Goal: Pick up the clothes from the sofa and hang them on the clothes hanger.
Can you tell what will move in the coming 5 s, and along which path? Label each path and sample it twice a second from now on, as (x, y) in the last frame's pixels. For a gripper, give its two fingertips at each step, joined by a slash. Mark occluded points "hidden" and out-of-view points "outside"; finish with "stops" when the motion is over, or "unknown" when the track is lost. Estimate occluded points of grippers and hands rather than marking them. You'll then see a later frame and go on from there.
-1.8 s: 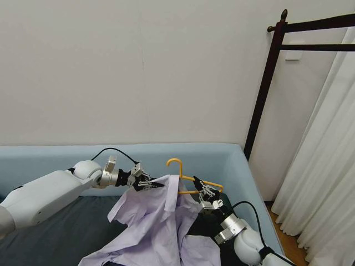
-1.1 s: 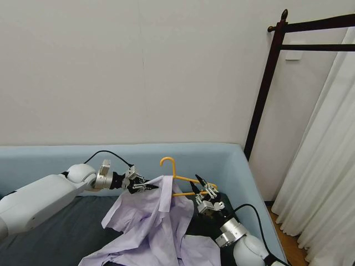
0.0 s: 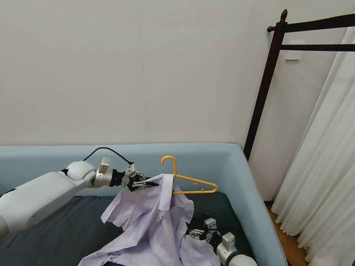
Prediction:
lavender shirt: (154, 228) (154, 229) (153, 229) (153, 229) (154, 229) (155, 226) (155, 225) (158, 219) (163, 214) (167, 204) (168, 190)
orange plastic hanger: (175, 181) (174, 182) (174, 183) (173, 184) (171, 188) (165, 185) (160, 185) (160, 181) (169, 172) (178, 155) (176, 141)
robot's left gripper: (156, 183)/(156, 184) (156, 182)/(157, 184) (156, 185)/(156, 186) (155, 186)/(155, 187) (152, 189)/(152, 190) (147, 187)/(148, 188) (142, 186)/(142, 188) (141, 183)/(141, 184) (148, 172)/(148, 173) (160, 157)/(161, 158) (158, 135)/(159, 136)
robot's right gripper: (203, 215)/(188, 222) (201, 213)/(187, 218) (193, 216)/(187, 218) (188, 217)/(187, 217) (194, 205)/(194, 205) (200, 191)/(200, 191) (204, 182)/(204, 182) (200, 170)/(200, 170) (194, 165)/(194, 165) (187, 164)/(187, 164) (190, 161)/(190, 161)

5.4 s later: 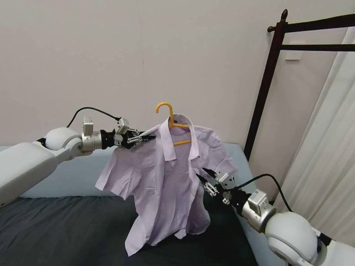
lavender shirt: (167, 177) (168, 182) (170, 185) (170, 187) (171, 187) (173, 188) (171, 190) (180, 185) (186, 191) (192, 197) (199, 203)
orange plastic hanger: (173, 130) (177, 136) (181, 142) (180, 145) (182, 146) (186, 147) (182, 150) (182, 143) (188, 150) (195, 157) (201, 165)
robot's left gripper: (152, 136)/(153, 137) (156, 142)/(157, 143) (160, 146)/(160, 148) (159, 149)/(160, 150) (161, 152)/(162, 153) (165, 153)/(166, 154) (161, 155)/(162, 156) (162, 149)/(162, 151) (175, 153)/(176, 154) (177, 159)/(177, 161) (178, 165)/(178, 166)
robot's right gripper: (203, 168)/(198, 173) (218, 157)/(199, 163) (211, 153)/(193, 156) (204, 154)/(198, 155) (207, 145)/(206, 145) (196, 152)/(196, 152) (199, 150)/(192, 156) (234, 131)/(218, 142) (248, 145)/(234, 161) (241, 151)/(229, 168) (229, 163)/(224, 170)

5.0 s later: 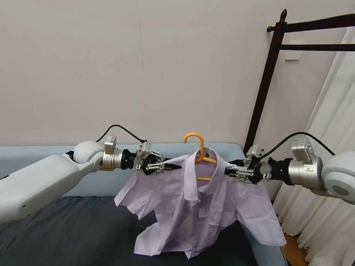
lavender shirt: (199, 203) (201, 204) (208, 199) (225, 184) (242, 175) (247, 178) (247, 180) (245, 181) (245, 182) (244, 181) (244, 187)
orange plastic hanger: (201, 165) (203, 164) (207, 153) (224, 128) (240, 115) (242, 119) (241, 122) (240, 124) (240, 124) (242, 122) (249, 130)
robot's left gripper: (178, 165)/(178, 166) (178, 165)/(178, 167) (175, 150)/(175, 160) (165, 118)/(176, 137) (177, 125)/(196, 136) (199, 130)/(218, 138) (210, 139)/(221, 144) (217, 142)/(221, 144) (219, 137)/(219, 137) (207, 140)/(212, 142) (169, 164)/(184, 171)
robot's right gripper: (229, 163)/(224, 170) (225, 169)/(223, 171) (227, 168)/(226, 169) (244, 135)/(243, 135) (260, 127)/(259, 128) (259, 135)/(258, 135) (257, 137)/(255, 137) (256, 138)/(254, 138) (257, 138)/(255, 138) (260, 135)/(258, 136) (263, 144)/(261, 144)

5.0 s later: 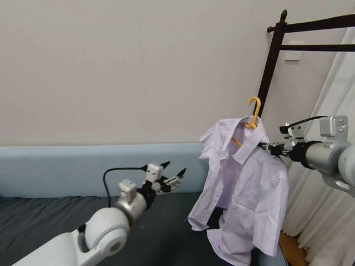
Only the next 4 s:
lavender shirt: (244, 187) (256, 181) (261, 161) (266, 144) (267, 134) (268, 134) (267, 137) stops
orange plastic hanger: (249, 130) (278, 122) (280, 102) (284, 80) (284, 70) (289, 70) (289, 74) stops
robot's left gripper: (169, 164)/(184, 171) (132, 193)/(155, 197) (112, 201)/(137, 202) (115, 205)/(140, 206) (110, 208)/(136, 209) (110, 208)/(136, 209) (110, 207)/(136, 209) (109, 212)/(135, 212) (111, 225)/(137, 222)
robot's right gripper: (263, 144)/(261, 144) (289, 135)/(287, 135) (292, 108)/(290, 108) (295, 81)/(293, 81) (294, 72)/(292, 72) (299, 74)/(298, 74) (300, 73)/(291, 74) (297, 78)/(275, 78) (284, 151)/(259, 152)

